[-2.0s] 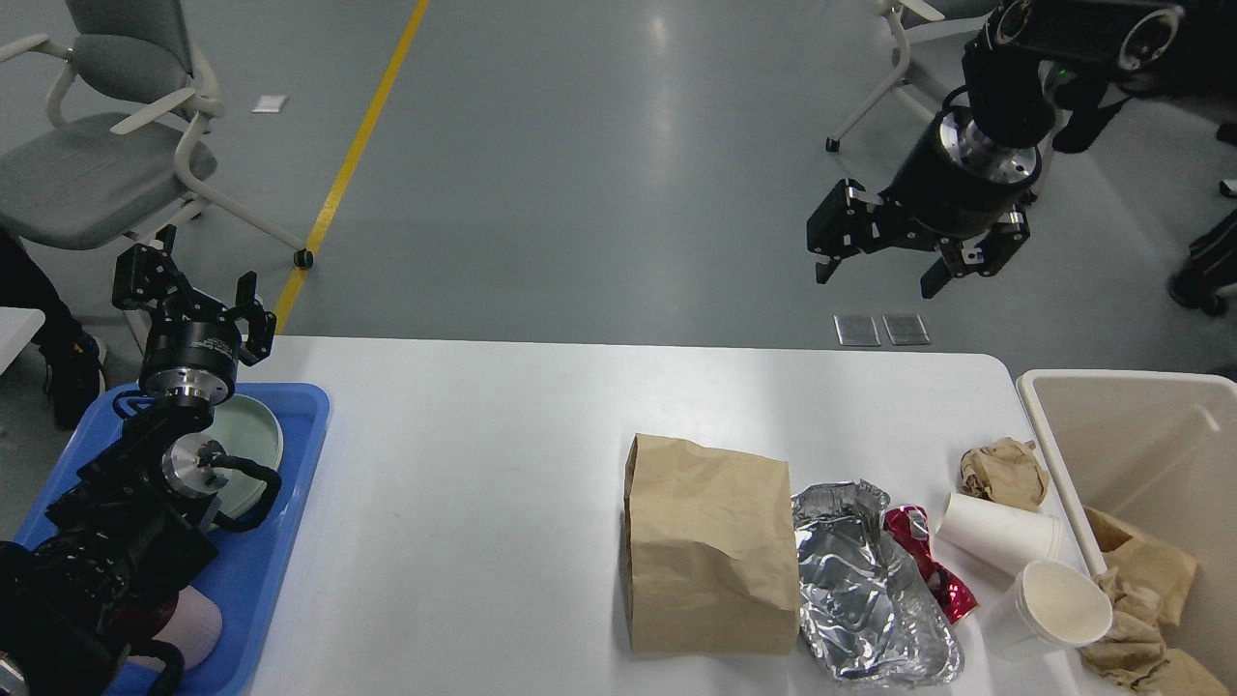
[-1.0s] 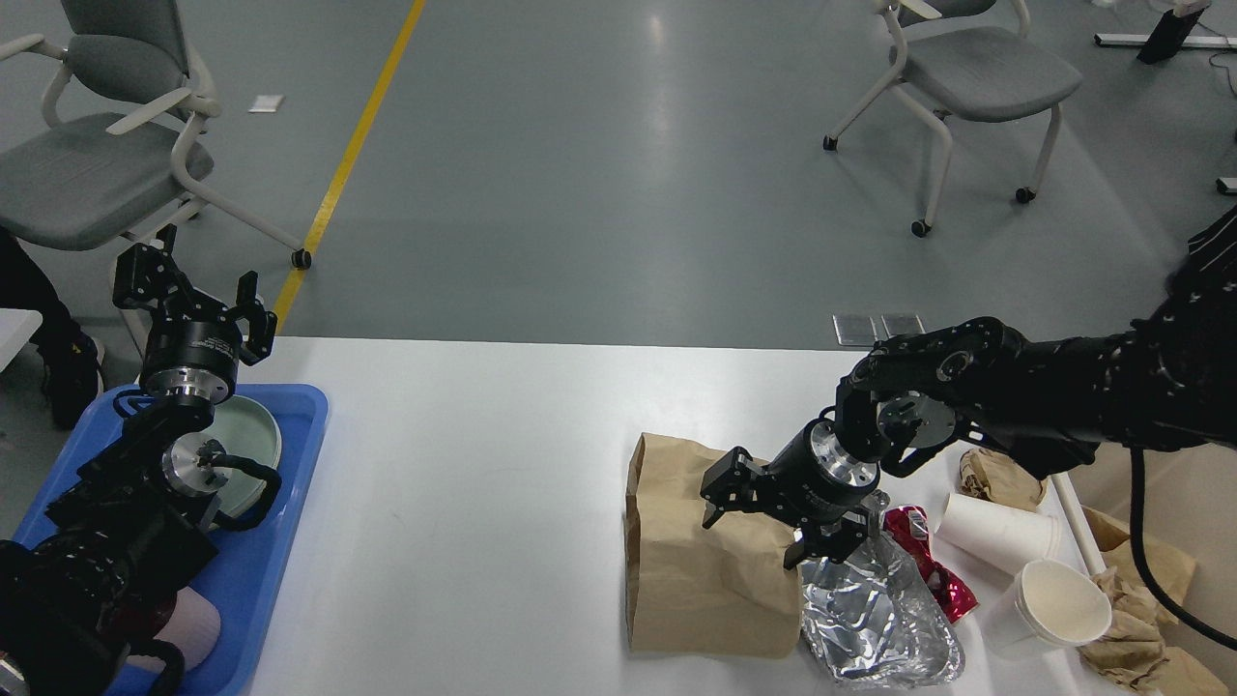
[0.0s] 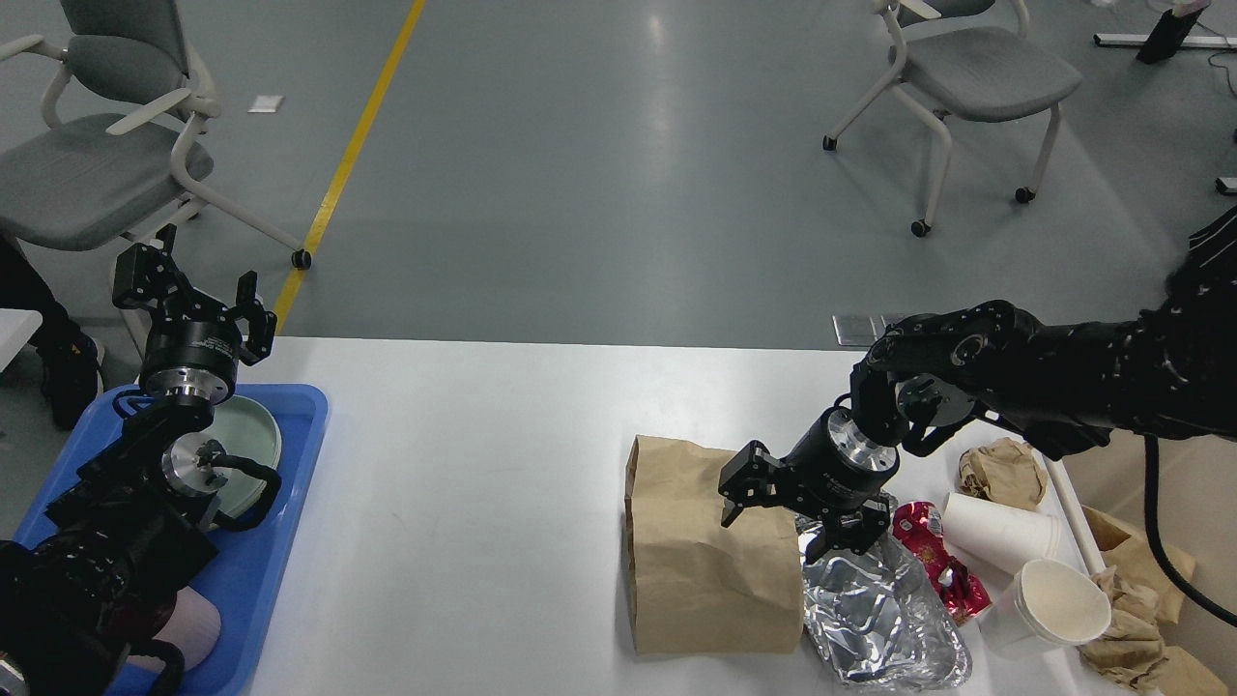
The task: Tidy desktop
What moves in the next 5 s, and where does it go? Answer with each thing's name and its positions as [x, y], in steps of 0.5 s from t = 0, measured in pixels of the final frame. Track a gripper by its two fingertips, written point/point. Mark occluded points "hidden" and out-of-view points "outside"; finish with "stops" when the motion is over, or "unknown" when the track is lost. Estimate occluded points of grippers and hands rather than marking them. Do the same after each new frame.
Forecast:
brown paper bag: [715, 545] [714, 545] [708, 547] [691, 551] [652, 540] [759, 280] [1054, 303] [1209, 477] [1199, 556] [1191, 615] [1191, 615]
robot's right gripper: [728, 527]/[806, 559] [734, 525]/[809, 560] [724, 518]/[791, 549] [733, 541]/[733, 541] [704, 521]/[704, 521] [778, 267]/[778, 267] [1164, 255]/[1164, 255] outside [1118, 378]/[1197, 426] [856, 280]/[948, 291] [796, 482]/[883, 478]

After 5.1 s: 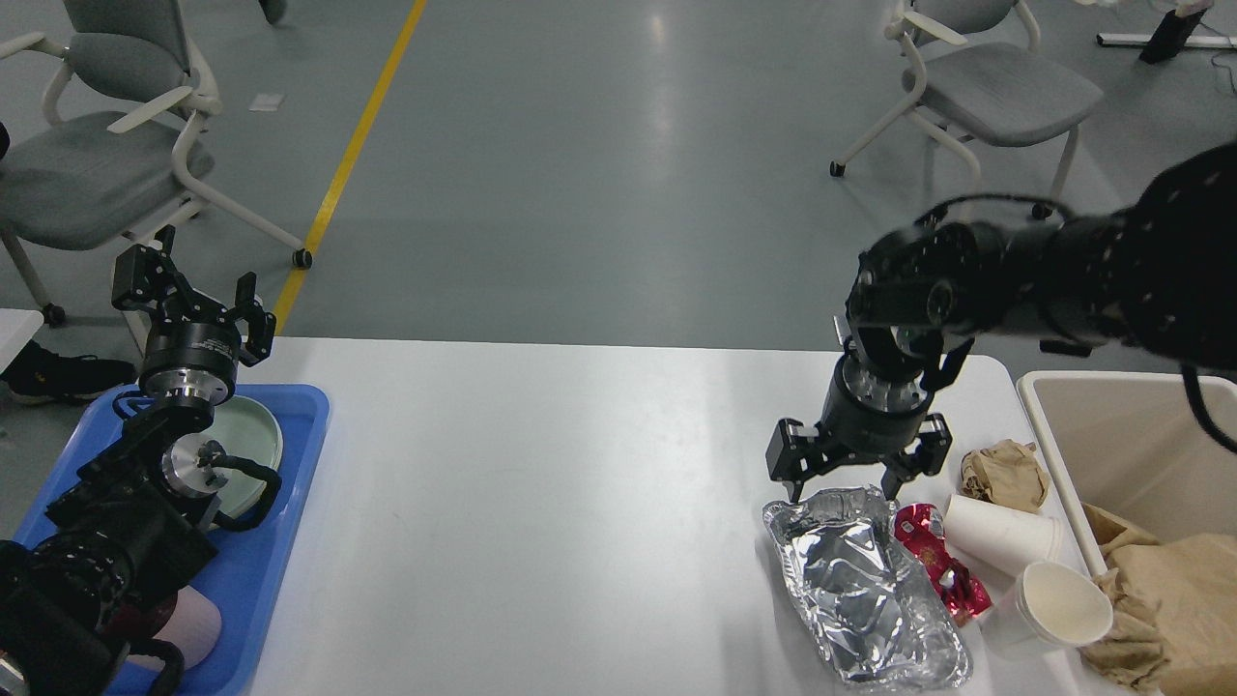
aluminum foil tray: [866, 588] [866, 588] [866, 594] [866, 603] [874, 355] [990, 211] [1138, 394] [1146, 524] [1118, 507] stops
robot's right gripper: [801, 508]/[887, 503] [782, 598]/[861, 600] [796, 610]/[828, 610] [801, 599]/[801, 599] [793, 368]/[793, 368] [952, 179]/[952, 179] [1154, 319]/[1226, 359] [1173, 397]/outside [1007, 325]/[1091, 365] [1018, 360]/[1121, 387] [1066, 568]/[1179, 606]

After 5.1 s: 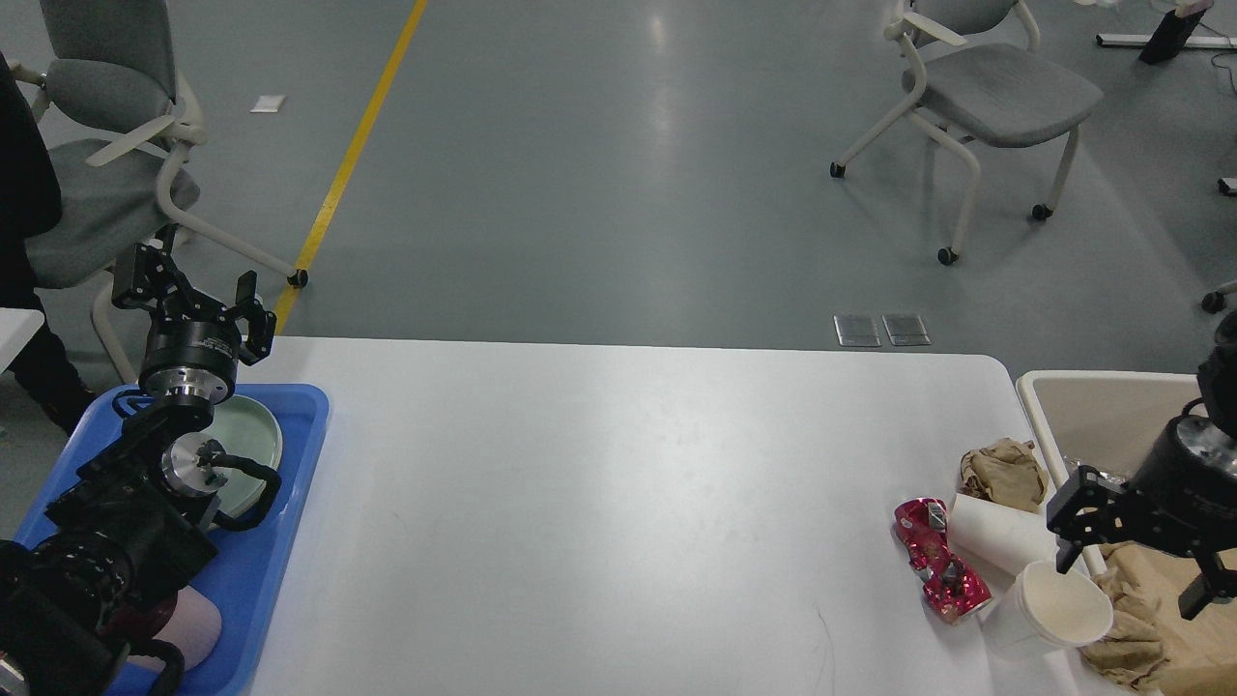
white paper cup: [1046, 611] [1046, 611] [1050, 611] [1061, 597] [1052, 502] [1095, 302] [1188, 245] [1188, 468] [1166, 522] stops
robot's right gripper: [1070, 583]/[1182, 622] [1080, 627]/[1179, 666] [1116, 645]/[1116, 645] [1117, 618]/[1117, 618] [1097, 514]/[1097, 514] [1136, 278]/[1136, 278] outside [1230, 418]/outside [1064, 254]/[1150, 294] [946, 281]/[1053, 298] [1068, 517]/[1172, 553]

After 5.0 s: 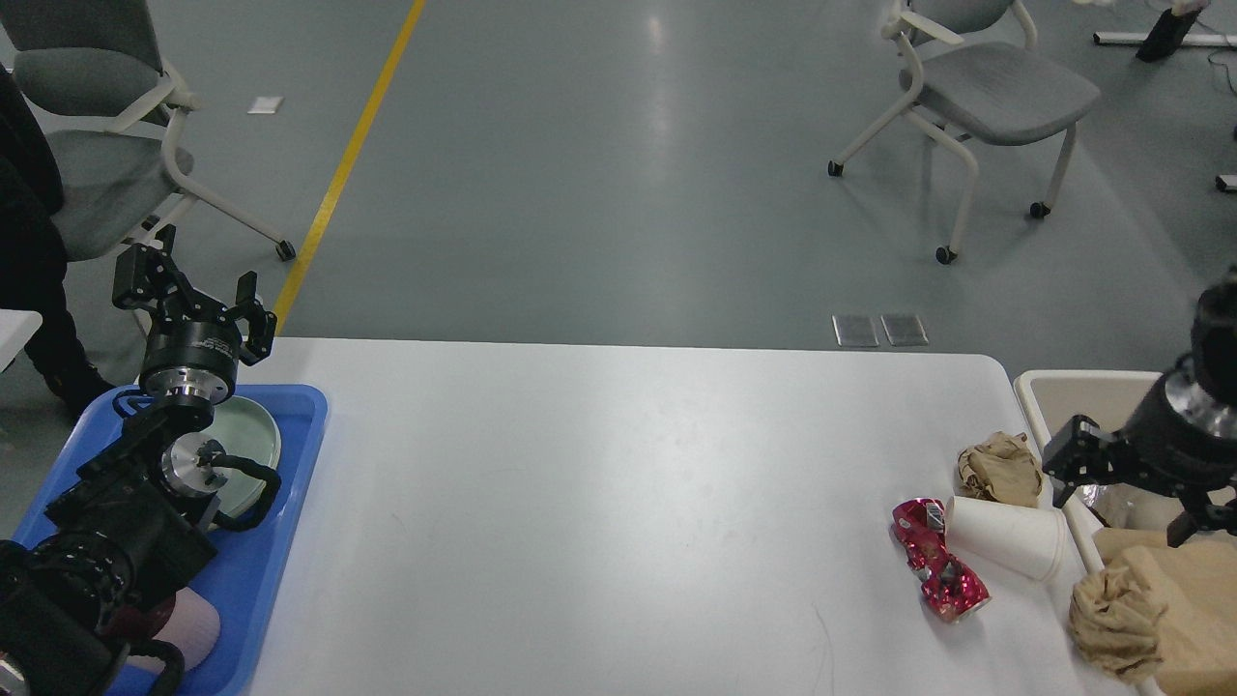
crumpled brown paper ball: [1119, 623] [1119, 625] [1119, 629] [1112, 620] [1095, 390] [1138, 237] hidden hidden hidden hidden hidden
robot's right gripper: [1068, 515]/[1172, 551] [1107, 598]/[1209, 643] [1107, 621]/[1172, 655] [1112, 648]/[1112, 648] [1112, 375]/[1112, 375] [1110, 143]/[1110, 143] [1235, 384]/outside [1155, 377]/[1231, 433] [985, 206]/[1084, 232] [950, 326]/[1044, 349] [977, 410]/[1054, 446]

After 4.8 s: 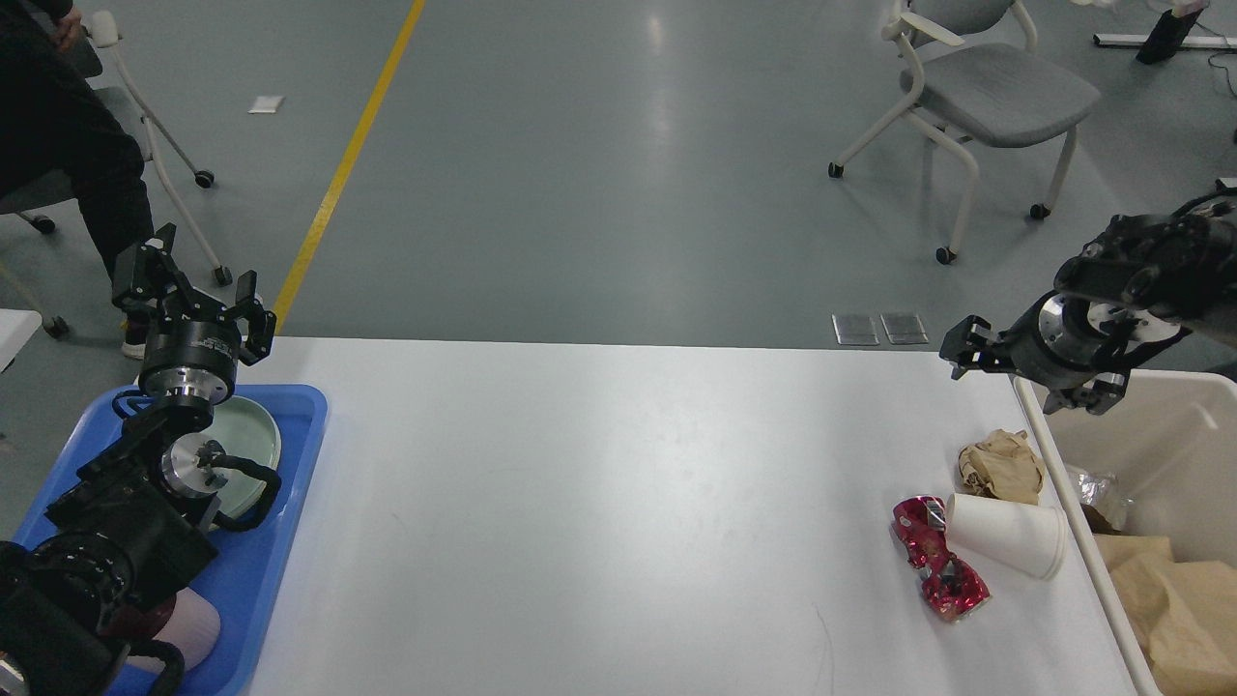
crumpled brown paper ball: [1001, 472] [1001, 474] [998, 478] [961, 455] [949, 436] stops
robot's right gripper: [963, 392]/[1044, 425] [981, 425]/[1057, 460] [988, 456]/[1017, 471] [972, 467]/[972, 467] [955, 331]/[1021, 374] [957, 331]/[1030, 378] [947, 242]/[1040, 284] [1003, 333]/[1078, 377] [942, 385]/[1002, 432] [937, 405]/[984, 443] [959, 436]/[959, 436]

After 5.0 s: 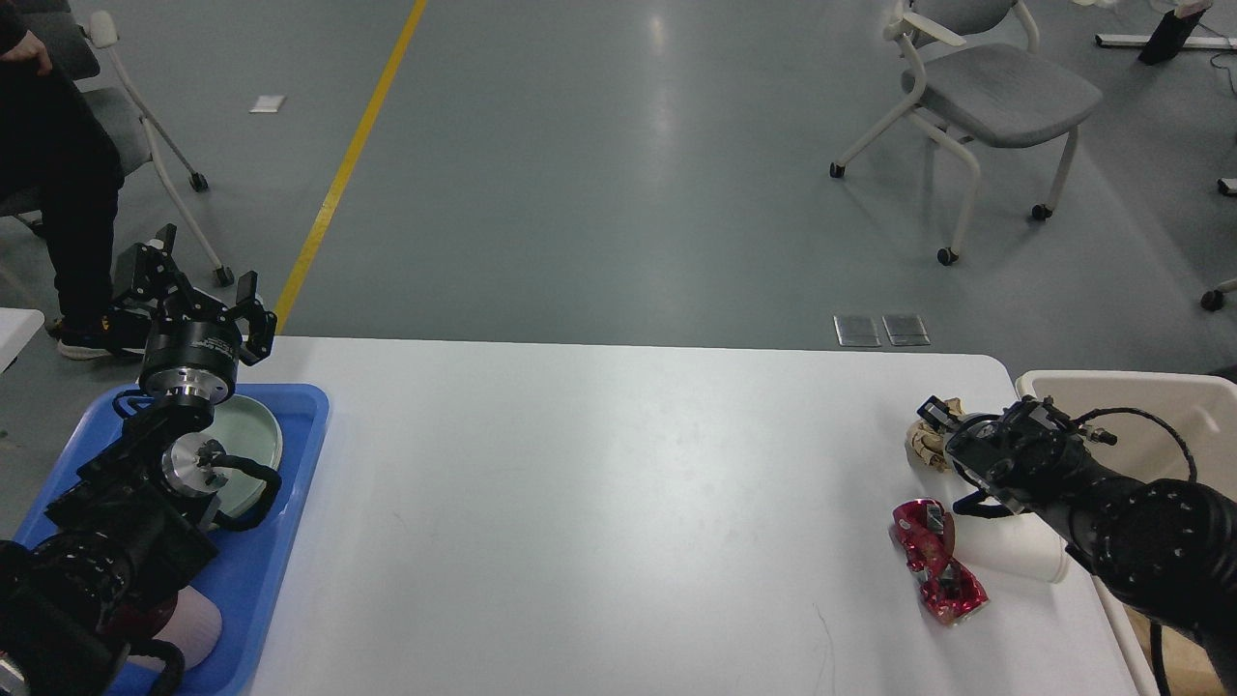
crumpled brown paper ball: [947, 437] [1000, 364] [1073, 260] [1235, 373] hidden hidden hidden hidden hidden hidden hidden
robot's right gripper: [958, 437]/[958, 437] [1002, 374]/[1002, 374] [1098, 229]/[1098, 229] outside [1176, 446]/outside [939, 247]/[1026, 279] [821, 284]/[928, 292] [852, 356]/[951, 380] [907, 441]/[983, 490] [966, 454]/[1020, 524] [985, 498]/[1031, 572]

